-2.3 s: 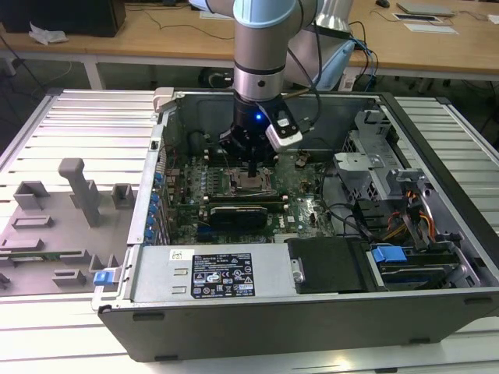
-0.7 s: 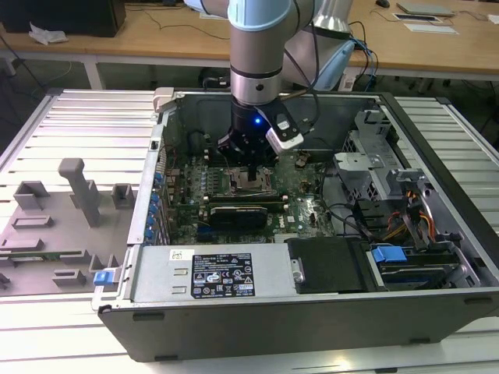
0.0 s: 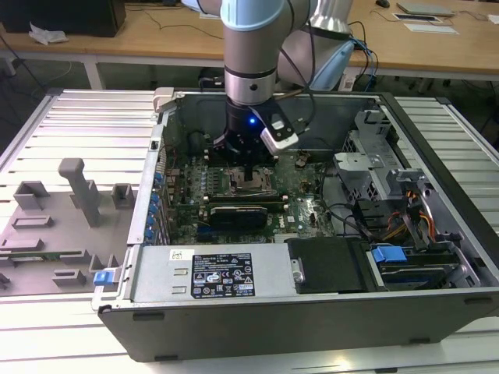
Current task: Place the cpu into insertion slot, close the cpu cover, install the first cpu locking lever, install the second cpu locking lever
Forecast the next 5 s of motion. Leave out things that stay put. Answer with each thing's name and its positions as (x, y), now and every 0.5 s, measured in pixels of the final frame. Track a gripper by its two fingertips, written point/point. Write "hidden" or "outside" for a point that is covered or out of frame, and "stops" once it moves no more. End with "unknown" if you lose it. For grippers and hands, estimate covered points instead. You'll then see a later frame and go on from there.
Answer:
gripper: (248, 178)/(248, 178) (242, 178)/(242, 178) (237, 179)/(236, 180) (235, 181)/(235, 181) (235, 182)/(235, 182) (236, 182)/(236, 182) (237, 182)/(236, 182) (239, 182)/(239, 182) (240, 181)/(239, 181) (240, 179)/(239, 179) (245, 179)/(245, 179)

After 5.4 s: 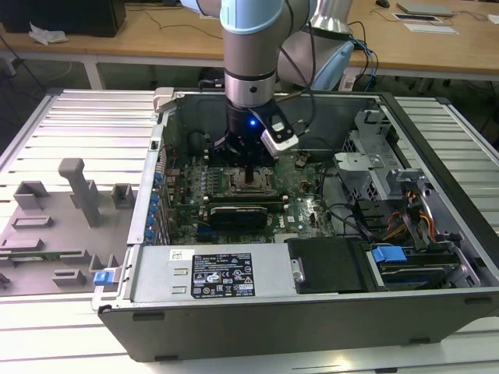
gripper: (249, 179)/(249, 179) (250, 175)/(250, 175) (250, 169)/(250, 169) (250, 169)/(250, 169) (250, 169)/(250, 169) (250, 169)/(250, 169) (251, 165)/(250, 165) (250, 165)/(250, 165) (245, 165)/(244, 165) (238, 165)/(238, 165) (229, 165)/(229, 165)

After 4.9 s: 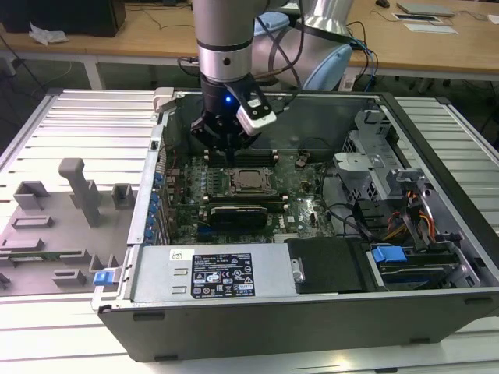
metal cpu locking lever: (226, 160) (226, 160) (226, 160) (226, 160) (226, 160) (226, 160) (228, 159) (230, 159) (232, 158) (236, 159) (244, 161)
gripper: (231, 165)/(230, 165) (221, 165)/(221, 165) (216, 164)/(216, 164) (217, 160)/(216, 160) (217, 157)/(217, 157) (213, 150)/(213, 150) (213, 147)/(213, 147) (217, 147)/(216, 147) (223, 148)/(223, 148) (233, 150)/(233, 150) (240, 151)/(240, 151)

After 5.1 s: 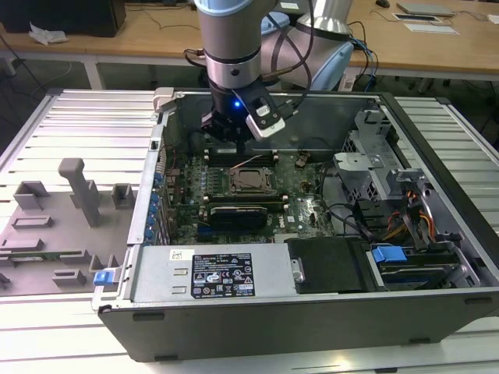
gripper: (241, 151)/(241, 151) (242, 152)/(241, 152) (245, 153)/(245, 153) (245, 156)/(245, 156) (247, 157)/(247, 157) (249, 156)/(249, 156) (249, 155)/(249, 155) (252, 156)/(251, 156) stops

